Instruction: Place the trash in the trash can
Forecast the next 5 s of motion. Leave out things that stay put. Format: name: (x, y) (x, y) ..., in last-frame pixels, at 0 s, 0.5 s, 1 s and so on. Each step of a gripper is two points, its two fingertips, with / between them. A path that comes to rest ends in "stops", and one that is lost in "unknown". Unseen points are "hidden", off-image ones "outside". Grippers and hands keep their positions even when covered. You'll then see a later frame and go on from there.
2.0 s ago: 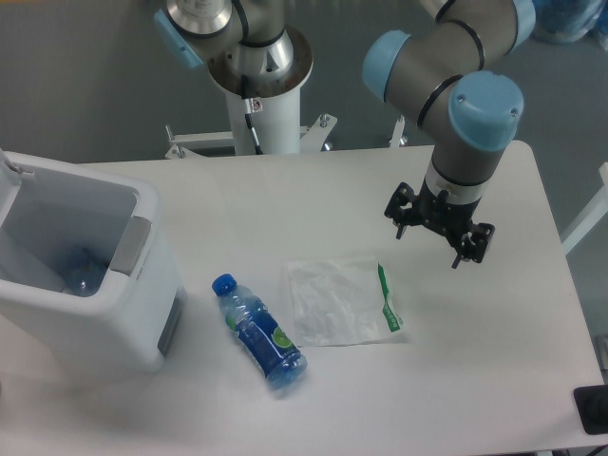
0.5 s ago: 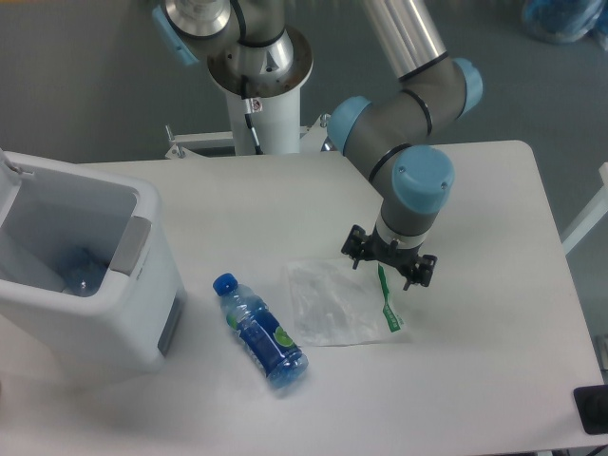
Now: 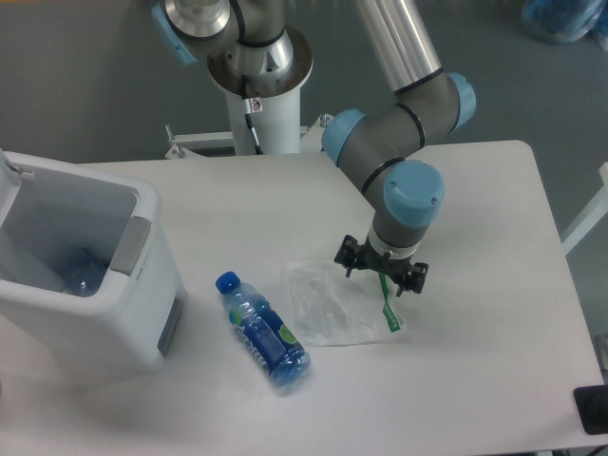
clear plastic bag with green strip: (344, 301) (335, 301) (330, 289) (352, 316) (341, 336) (293, 313) (216, 263) (140, 228) (87, 210) (70, 220) (53, 245)
gripper: (398, 291)/(351, 274) (381, 292)/(356, 282) (375, 291)/(370, 289) (405, 297)/(399, 295) (400, 307)/(393, 305) (359, 273)/(351, 271) (304, 216)/(295, 214) (176, 166)/(167, 162) (130, 185)/(122, 181) (108, 200)/(101, 196) (90, 225)/(82, 221)

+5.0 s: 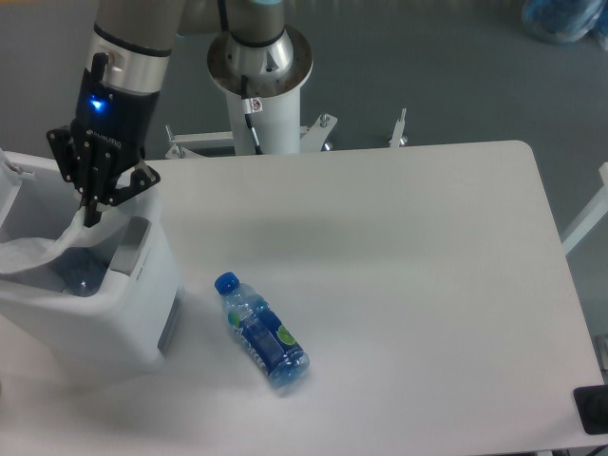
clear plastic bag with green strip: (53, 245) (66, 270) stops
gripper: (90, 225)/(82, 221) (118, 234)/(58, 198) (181, 241)/(115, 210) (300, 289)/(231, 269) (305, 328)/(244, 316) (308, 334)/(252, 332) (305, 342)/(251, 347) (306, 347)/(253, 355) (316, 353)/(265, 366) (312, 357)/(262, 371) (303, 359)/(258, 371)

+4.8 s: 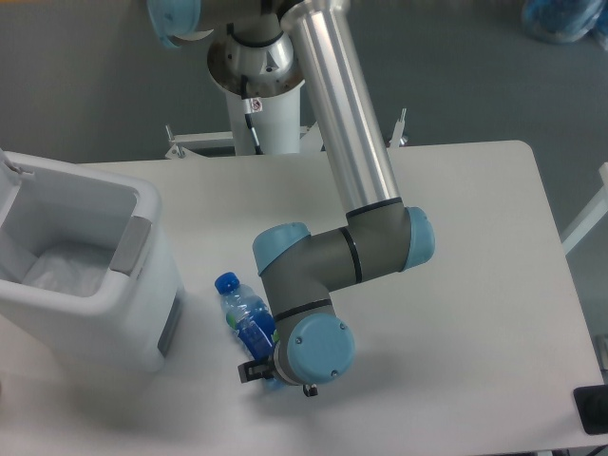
blue plastic water bottle: (261, 333) (262, 349) (262, 365) (262, 382) (201, 334) (133, 295) (58, 267) (67, 249) (97, 238) (111, 249) (111, 249)
gripper: (306, 359)/(256, 372) (298, 361)/(261, 371) (303, 371)/(263, 380) (311, 405)/(257, 410) (268, 365)/(195, 354) (160, 326)/(82, 302) (64, 304)/outside (72, 285)/(14, 250) (83, 275)/(7, 228) (152, 280)/(73, 240) (317, 305)/(239, 281)

